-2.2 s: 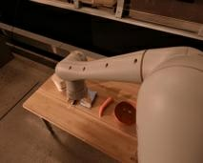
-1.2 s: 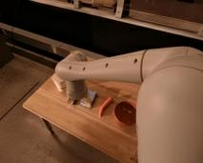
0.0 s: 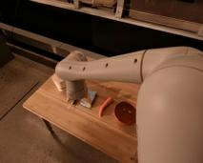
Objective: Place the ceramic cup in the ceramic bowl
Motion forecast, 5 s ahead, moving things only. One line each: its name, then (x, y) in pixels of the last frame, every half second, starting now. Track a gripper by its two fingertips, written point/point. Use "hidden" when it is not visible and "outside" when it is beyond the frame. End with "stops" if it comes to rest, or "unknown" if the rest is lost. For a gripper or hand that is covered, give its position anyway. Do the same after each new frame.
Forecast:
robot's right gripper: (70, 108)/(90, 106) (70, 108)/(90, 106) (70, 108)/(90, 106) (70, 108)/(90, 106) (70, 108)/(90, 106) (70, 108)/(90, 105) (76, 93)/(95, 93) (76, 83)/(94, 83) (74, 76)/(92, 75) (68, 74)/(86, 72) (62, 72)/(79, 69)

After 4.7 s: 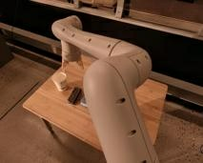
white ceramic cup: (60, 81) (60, 81) (60, 81) (60, 81) (60, 81) (60, 81) (60, 81) (61, 80) (62, 79) (69, 78) (77, 79)
robot's right gripper: (65, 73)/(83, 70) (61, 73)/(78, 70) (58, 75)/(75, 72) (59, 77)/(76, 74) (60, 79)/(76, 76) (59, 81)/(75, 78) (63, 81)/(72, 80) (67, 80)/(68, 80) (68, 77)/(70, 77) (76, 76)/(77, 76) (84, 78)/(85, 79)

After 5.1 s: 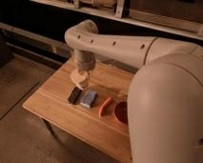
white ceramic cup: (79, 79) (95, 82) (109, 86) (117, 91) (124, 98) (129, 108) (127, 106) (124, 104) (124, 105) (124, 106) (124, 107)
robot's right gripper: (86, 79)/(88, 79) (102, 84)/(103, 84) (115, 88)/(117, 88) (126, 94)/(127, 95) (133, 104)/(135, 105) (137, 113)/(138, 114) (134, 109)/(136, 110) (130, 108)/(132, 109) (131, 108)/(133, 109) (131, 109)/(132, 110) (130, 110)/(132, 112)

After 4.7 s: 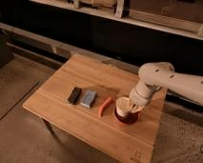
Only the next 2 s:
robot's right gripper: (130, 110)/(132, 111) (128, 109)/(134, 113) (125, 109)/(138, 117) (124, 108)/(138, 116) (125, 104)/(138, 112)

